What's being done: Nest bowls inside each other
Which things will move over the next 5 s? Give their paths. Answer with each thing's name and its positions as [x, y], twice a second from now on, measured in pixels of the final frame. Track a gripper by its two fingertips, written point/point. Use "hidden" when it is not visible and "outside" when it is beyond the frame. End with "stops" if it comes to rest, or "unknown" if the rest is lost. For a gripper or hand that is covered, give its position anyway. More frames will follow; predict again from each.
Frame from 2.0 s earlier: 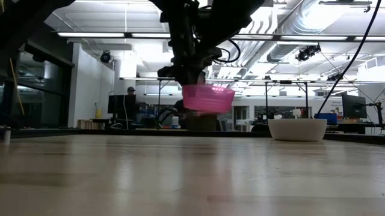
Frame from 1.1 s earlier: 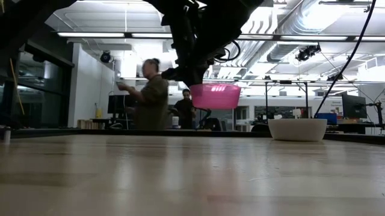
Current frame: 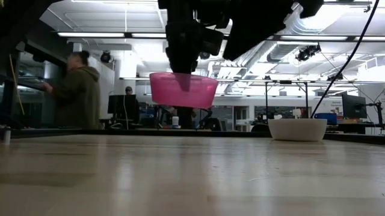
pink translucent bowl: [183, 91] [196, 84] [192, 70] [192, 63] [187, 62] [182, 67] [181, 70] [180, 71] [178, 72] [175, 68] [182, 64]
robot's left gripper: [185, 93]/[185, 93] [198, 80]/[198, 80] [201, 72]/[201, 72] [204, 70]/[204, 70] [196, 68]/[196, 68] [190, 77]/[190, 77] [197, 74]/[196, 74] stops
robot's right gripper: [232, 57]/[228, 57] [235, 64]/[230, 61] [243, 57]/[235, 54] [243, 58]/[235, 55] [239, 59]/[231, 55] [238, 37]/[230, 34] [232, 28]/[223, 27] [229, 37]/[220, 35] [230, 36]/[221, 35] [227, 37]/[219, 35] [220, 32]/[212, 30]

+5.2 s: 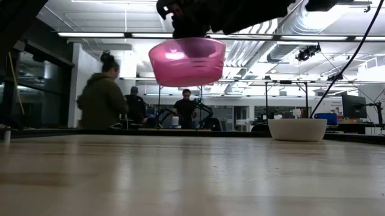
pink translucent bowl: [187, 62] [179, 59] [179, 58] [186, 44] [183, 43] [179, 35] [176, 34] [173, 34] [173, 35] [176, 38] [178, 41]
robot's left gripper: [200, 70]/[200, 69] [191, 68]/[191, 68] [193, 67]/[193, 67] [200, 56]/[200, 56] [198, 55]/[198, 55] [193, 53]/[193, 53] [192, 52]/[192, 52] [193, 51]/[193, 51] [199, 49]/[199, 49] [198, 57]/[198, 57] [196, 56]/[196, 56]
robot's right gripper: [223, 33]/[214, 31] [224, 32]/[215, 31] [227, 33]/[218, 32] [231, 38]/[223, 37] [230, 41]/[222, 38] [232, 40]/[225, 36] [229, 39]/[222, 35] [223, 25]/[215, 20] [217, 17]/[209, 13] [215, 17]/[207, 14] [218, 14]/[209, 12]

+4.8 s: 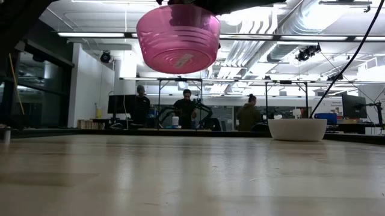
pink translucent bowl: [178, 39] [177, 43] [176, 34] [176, 31] [178, 29] [182, 31] [183, 33] [182, 32] [180, 28] [180, 22] [180, 18]
robot's left gripper: [196, 56]/[196, 56] [195, 57]/[195, 57] [196, 49]/[196, 49] [197, 49]/[197, 49] [195, 49]/[195, 49] [198, 50]/[198, 50] [197, 51]/[197, 51] [195, 49]/[195, 49] [195, 47]/[195, 47] [197, 41]/[197, 41] [197, 36]/[197, 36]
robot's right gripper: [218, 14]/[210, 12] [219, 13]/[210, 12] [223, 9]/[213, 7] [223, 21]/[217, 19] [229, 19]/[221, 15] [228, 20]/[219, 16] [223, 16]/[216, 14] [218, 7]/[215, 6] [219, 7]/[213, 6] [219, 1]/outside outside

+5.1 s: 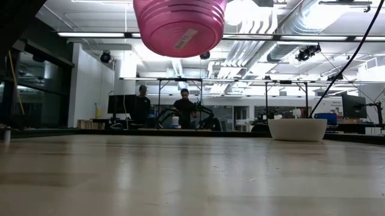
pink translucent bowl: [180, 18] [185, 15] [194, 22] [206, 35] [214, 54] [221, 74] [227, 95] [240, 97] [267, 90] [287, 102] [295, 117]
robot's left gripper: [197, 36]/[197, 36] [200, 40]/[196, 36] [204, 46]/[196, 37] [217, 39]/[208, 30] [214, 52]/[206, 48] [192, 58]/[188, 53] [179, 61]/[178, 58] [173, 66]/[172, 62] [167, 83]/[166, 80] [173, 84]/[172, 80] [178, 82]/[177, 78]
robot's right gripper: outside [218, 0]/[217, 0] [227, 8]/[227, 8] [246, 16]/[246, 16] [254, 27]/[254, 27] [251, 59]/[251, 59] [229, 81]/[229, 81] [234, 91]/[234, 91] [259, 74]/[259, 74] [280, 90]/[280, 90] [286, 107]/[286, 107]

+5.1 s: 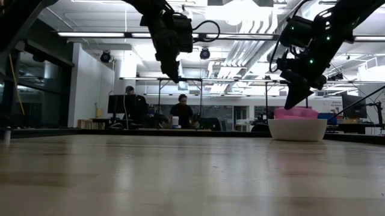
pink translucent bowl: [296, 119] [296, 122] [295, 126] stops
robot's left gripper: [178, 82]/[177, 78] [179, 82]/[178, 78] [179, 82]/[178, 78] [180, 81]/[179, 77] [181, 77]/[179, 72] [170, 94]/[168, 88] [164, 102]/[161, 95] [164, 97]/[158, 88] stops
robot's right gripper: [286, 108]/[286, 108] [287, 111]/[287, 111] [284, 111]/[286, 111] [270, 101]/[272, 103] [288, 87]/[287, 90] [348, 65]/[344, 71] outside outside outside outside outside

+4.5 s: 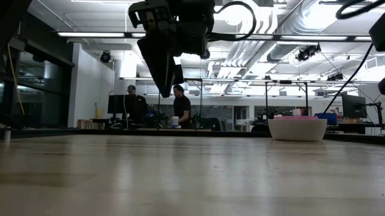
robot's left gripper: [164, 96]/[160, 88] [164, 96]/[160, 87] [162, 96]/[158, 87] [164, 96]/[160, 87] [176, 95]/[172, 86] [234, 71]/[232, 62] [255, 52]/[254, 43] stops

